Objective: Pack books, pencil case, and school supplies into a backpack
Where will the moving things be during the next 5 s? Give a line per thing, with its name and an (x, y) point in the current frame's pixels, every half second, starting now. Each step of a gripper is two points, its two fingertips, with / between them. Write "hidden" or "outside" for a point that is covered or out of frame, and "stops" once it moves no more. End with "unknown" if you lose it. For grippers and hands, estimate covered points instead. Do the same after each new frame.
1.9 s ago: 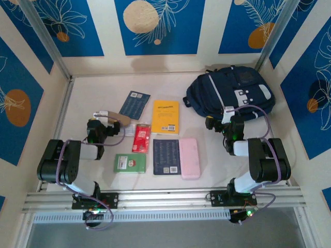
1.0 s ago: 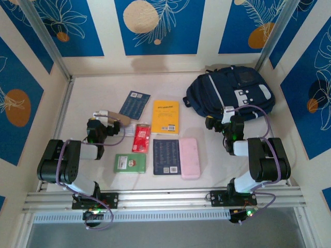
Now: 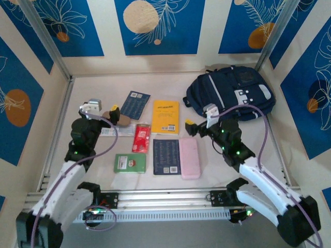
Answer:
navy blue backpack: (230, 94) (230, 94) (230, 94) (230, 94) (230, 94) (230, 94) (230, 95) (219, 110) (197, 125) (188, 125) (187, 126)
robot's left gripper: (94, 102)/(115, 104) (102, 119)/(122, 119) (117, 126)/(135, 122) (120, 132)/(138, 130) (116, 141)/(135, 139) (113, 148)/(132, 146) (108, 145)/(128, 142) (108, 144)/(127, 141) (104, 144)/(123, 141) (113, 141)/(131, 137) (131, 142)/(149, 140)
robot's right gripper: (192, 114)/(211, 107) (200, 112)/(223, 109) (213, 119)/(232, 127) (207, 104)/(222, 114) (196, 97)/(211, 98) (202, 98)/(203, 98) (206, 95)/(206, 95) (203, 111)/(203, 111) (171, 123)/(172, 123) (158, 121)/(176, 120) (181, 122)/(193, 125)

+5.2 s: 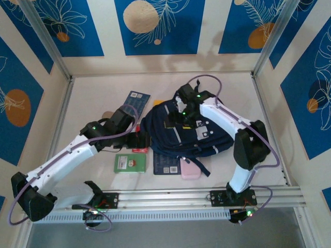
robot's left gripper: (129, 142)/(148, 141) (124, 145)/(143, 143) (129, 140)/(148, 140) (154, 140)/(166, 144) (162, 143)/(171, 147) (167, 144)/(174, 148) (168, 146)/(175, 150) (159, 145)/(168, 155) (167, 145)/(172, 154) (173, 149)/(178, 159) (172, 145)/(178, 153)
robot's right gripper: (172, 124)/(187, 124) (170, 130)/(179, 127) (176, 121)/(177, 120) (179, 110)/(179, 110) (175, 110)/(176, 110) (175, 110)/(176, 111) (176, 110)/(177, 110) (179, 109)/(179, 110) (180, 113)/(180, 113) stops

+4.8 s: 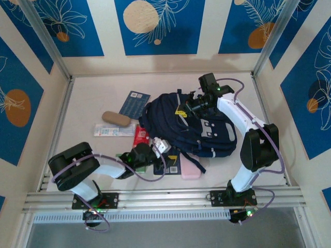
navy blue backpack: (189, 126) (189, 127) (189, 128) (188, 130) (189, 131) (190, 132) stops
robot's left gripper: (171, 147)/(177, 156) (171, 144)/(176, 149) (171, 144)/(171, 144) (163, 145)/(163, 145) (152, 144)/(152, 144) (154, 150)/(154, 151) (155, 153)/(155, 153) (159, 151)/(159, 151) (160, 150)/(160, 150) (153, 144)/(153, 144) (153, 143)/(153, 143)
robot's right gripper: (179, 112)/(180, 112) (177, 114)/(177, 114) (178, 115)/(178, 115) (180, 118)/(180, 118) (182, 118)/(183, 118) (182, 118)/(182, 118) (180, 121)/(180, 121) (179, 122)/(179, 122) (178, 122)/(178, 122) (179, 123)/(180, 123) (182, 121)/(192, 120)

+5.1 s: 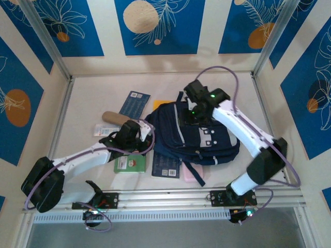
navy blue backpack: (192, 133) (194, 133) (195, 128) (197, 122) (197, 122) (197, 122) (197, 122) (197, 121) (197, 120) stops
pink pencil case: (192, 162) (194, 163) (196, 165) stops
robot's left gripper: (154, 142)/(154, 142) (159, 141)/(159, 141) (162, 146)/(162, 146) (167, 148)/(167, 148) (169, 145)/(169, 145) (166, 146)/(166, 146) (166, 146)/(166, 146) (166, 145)/(166, 145) (162, 142)/(162, 143) (152, 131)/(152, 131) (154, 129)/(155, 129)
robot's right gripper: (187, 119)/(197, 119) (200, 155)/(200, 155) (207, 153)/(208, 153) (210, 132)/(215, 133) (196, 140)/(203, 148) (194, 141)/(195, 148) (198, 144)/(200, 151) (197, 145)/(197, 147) (202, 142)/(202, 142) (209, 140)/(209, 141) (208, 134)/(214, 139)

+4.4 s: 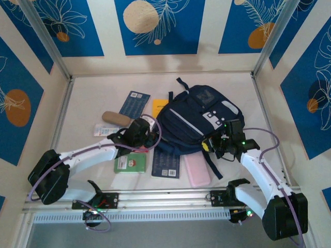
navy blue backpack: (200, 120) (200, 121) (199, 122) (199, 122) (199, 122) (199, 125) (200, 126) (200, 125) (204, 117) (210, 110) (213, 110)
pink pencil case: (197, 166) (197, 167) (197, 167) (198, 167) (198, 167) (200, 169) (202, 171) stops
robot's left gripper: (153, 133)/(153, 133) (153, 128)/(153, 128) (156, 130)/(156, 130) (155, 132)/(155, 132) (155, 131)/(155, 131) (156, 122)/(156, 122) (159, 117)/(159, 117) (171, 104)/(171, 104) (156, 87)/(162, 86) (151, 121)/(161, 121) (137, 134)/(148, 134)
robot's right gripper: (208, 142)/(208, 142) (209, 136)/(215, 143) (178, 133)/(186, 131) (167, 134)/(175, 130) (172, 131)/(172, 131) (177, 125)/(177, 125) (185, 123)/(185, 123) (190, 118)/(190, 118) (201, 103)/(201, 103) (198, 97)/(206, 97) (191, 131)/(204, 128)

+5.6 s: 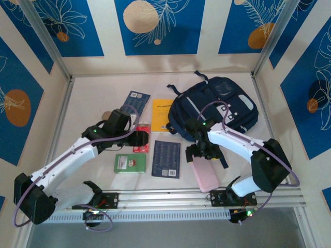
pink pencil case: (203, 170) (202, 169) (196, 156) (188, 141) (181, 130) (177, 128) (175, 129) (167, 128) (143, 124) (131, 124) (129, 126)
robot's left gripper: (137, 138)/(148, 138) (136, 141)/(147, 140) (137, 141)/(148, 140) (153, 141)/(166, 141) (167, 141)/(176, 140) (172, 137)/(176, 136) (170, 138)/(173, 137) (163, 139)/(167, 139) (133, 133)/(138, 132) (125, 137)/(130, 136) (124, 138)/(130, 137)
robot's right gripper: (196, 157)/(215, 155) (196, 158)/(214, 157) (191, 148)/(207, 150) (191, 127)/(203, 138) (188, 112)/(197, 127) (186, 111)/(192, 127) (185, 112)/(191, 128) (189, 108)/(199, 124) (192, 107)/(208, 111) (186, 118)/(198, 114) (190, 117)/(190, 117)

